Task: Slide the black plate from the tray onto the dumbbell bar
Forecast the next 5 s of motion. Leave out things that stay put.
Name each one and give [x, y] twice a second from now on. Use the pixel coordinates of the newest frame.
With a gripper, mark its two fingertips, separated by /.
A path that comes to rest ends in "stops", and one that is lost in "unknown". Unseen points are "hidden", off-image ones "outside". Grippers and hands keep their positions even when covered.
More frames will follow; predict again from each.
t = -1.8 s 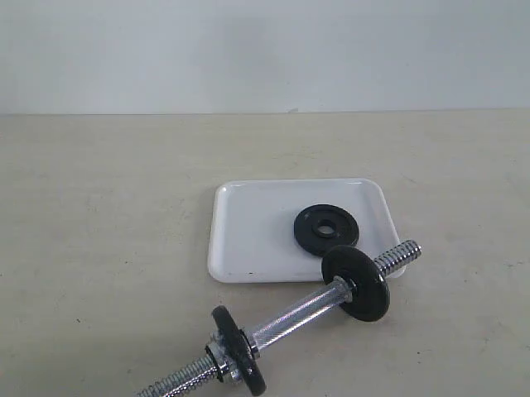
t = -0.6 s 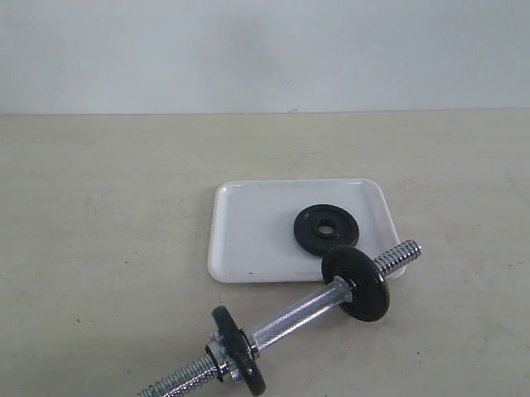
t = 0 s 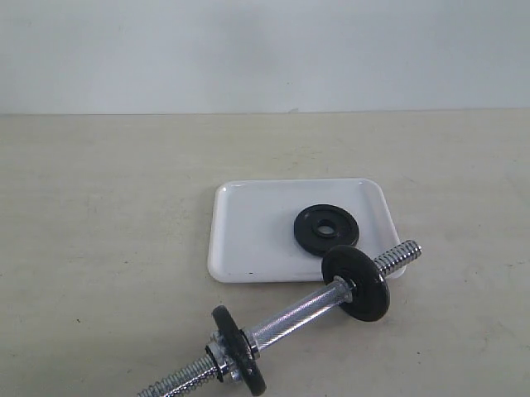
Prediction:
robot's left gripper: outside outside outside outside outside outside outside outside outside [316, 217]/[319, 223] [313, 231]/[368, 289]

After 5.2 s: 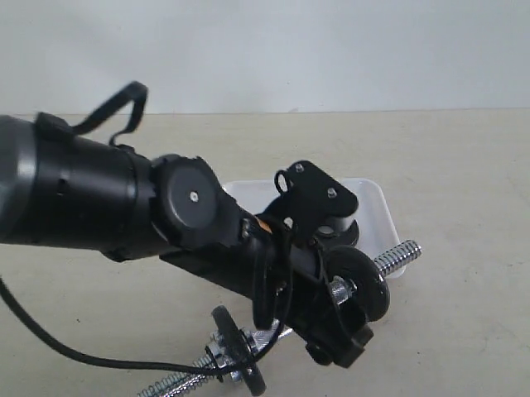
dumbbell with chrome bar: [293, 318] [293, 318] [293, 318] [293, 318] [293, 318] [291, 308] [292, 311] [300, 326] [292, 328] [295, 323] [218, 279]
robot's left gripper: [318, 275]/[369, 335] [313, 287]/[359, 346] [308, 295]/[351, 353] [307, 293]/[349, 350] [308, 288]/[348, 346] [319, 299]/[343, 333] [321, 298]/[342, 329] [333, 318]/[346, 337] [330, 318]/[339, 339] [332, 310]/[341, 333] [250, 254]/[258, 273]

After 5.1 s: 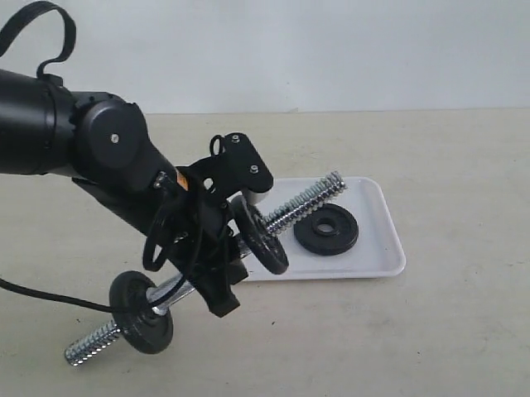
dumbbell with chrome bar: [202, 270] [172, 261] [170, 259] [169, 257] [168, 255] [168, 254] [123, 228] [112, 230] stops
robot's left gripper: [236, 256]/[244, 274] [198, 244]/[205, 264] [198, 244]/[205, 263] [196, 243]/[203, 262] [195, 239]/[202, 258] [194, 239]/[201, 258] [150, 211]/[159, 228] [138, 212]/[147, 229] stops
robot's right gripper: outside [520, 108]/[521, 108] [445, 97]/[445, 97] [389, 78]/[389, 78] outside [521, 130]/[521, 130] [412, 161]/[412, 161] [310, 188]/[379, 151] [305, 205]/[375, 175] [302, 241]/[364, 209] [293, 239]/[349, 204]

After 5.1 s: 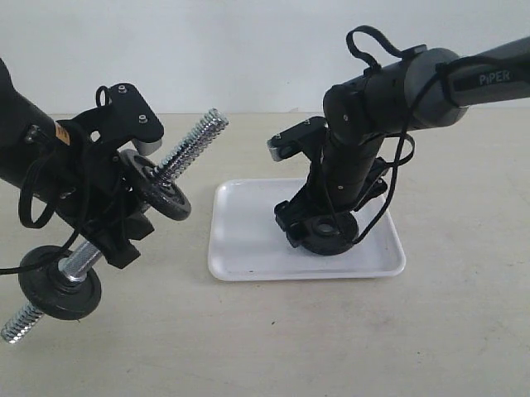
robot's right gripper: [294, 244]/[350, 208] [300, 247]/[355, 211] [297, 245]/[353, 217] [294, 244]/[351, 218] [297, 245]/[356, 222] [306, 256]/[366, 233] [302, 256]/[363, 234] [303, 259]/[368, 237] [299, 258]/[362, 234] [301, 254]/[354, 233] [297, 249]/[349, 227]

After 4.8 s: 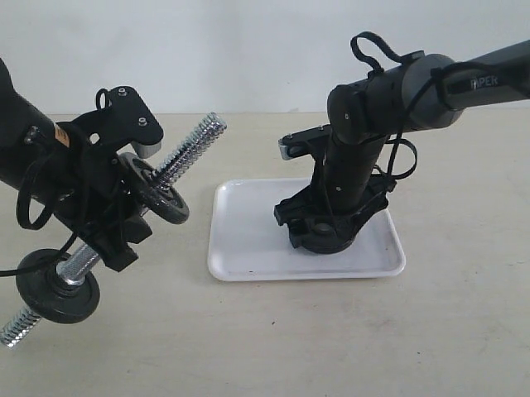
dumbbell with chrome bar: [109, 234] [109, 234] [109, 234] [110, 232] [113, 228] [112, 230] [115, 229] [99, 250] [105, 244] [116, 237] [127, 232]
black weight plate: [324, 227] [324, 231] [322, 219] [312, 194] [306, 171] [293, 150] [287, 134] [285, 116] [278, 118] [257, 128] [251, 134]
robot's left gripper: [136, 216]/[144, 233] [136, 216]/[144, 233] [136, 216]/[144, 233] [136, 216]/[144, 233] [138, 211]/[146, 228] [136, 214]/[144, 231] [135, 208]/[145, 225] [131, 231]/[139, 247] [136, 222]/[145, 239] [148, 212]/[157, 229] [159, 205]/[168, 222]
robot's right gripper: [299, 251]/[352, 230] [297, 251]/[348, 227] [299, 242]/[349, 214] [281, 214]/[333, 199] [291, 178]/[332, 186] [270, 150]/[306, 166] [264, 134]/[300, 157] [260, 107]/[298, 138] [250, 112]/[289, 142] [233, 119]/[274, 149] [222, 126]/[265, 156]

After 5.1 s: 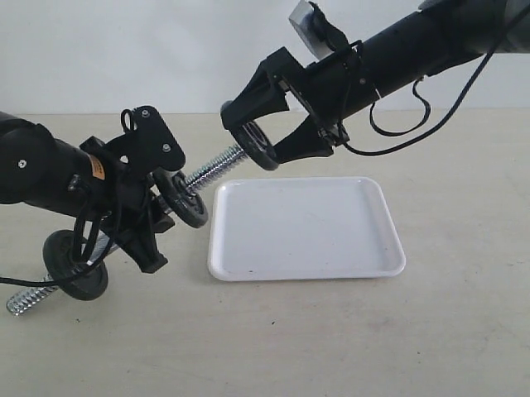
dumbbell with chrome bar: [129, 231] [129, 232] [132, 238] [135, 245] [133, 249] [129, 250] [125, 249] [122, 247] [124, 253] [121, 251] [114, 245]
black weight plate: [250, 136] [253, 141] [256, 148] [259, 155] [256, 154] [250, 148] [243, 140] [237, 130] [234, 122] [240, 119] [251, 114]
robot's left gripper: [159, 205]/[168, 222] [159, 206]/[168, 223] [158, 208]/[167, 224] [169, 225]/[177, 243] [169, 225]/[177, 242] [162, 233]/[170, 250] [154, 224]/[164, 240] [155, 224]/[165, 240] [155, 226]/[168, 240] [154, 226]/[167, 240] [139, 215]/[154, 227]
robot's right gripper: [222, 130]/[265, 160] [225, 136]/[269, 165] [227, 140]/[271, 168] [232, 153]/[276, 177] [232, 152]/[276, 176] [219, 136]/[262, 166] [217, 132]/[258, 160] [210, 120]/[250, 151] [209, 114]/[248, 145] [224, 105]/[263, 135] [226, 104]/[265, 134]

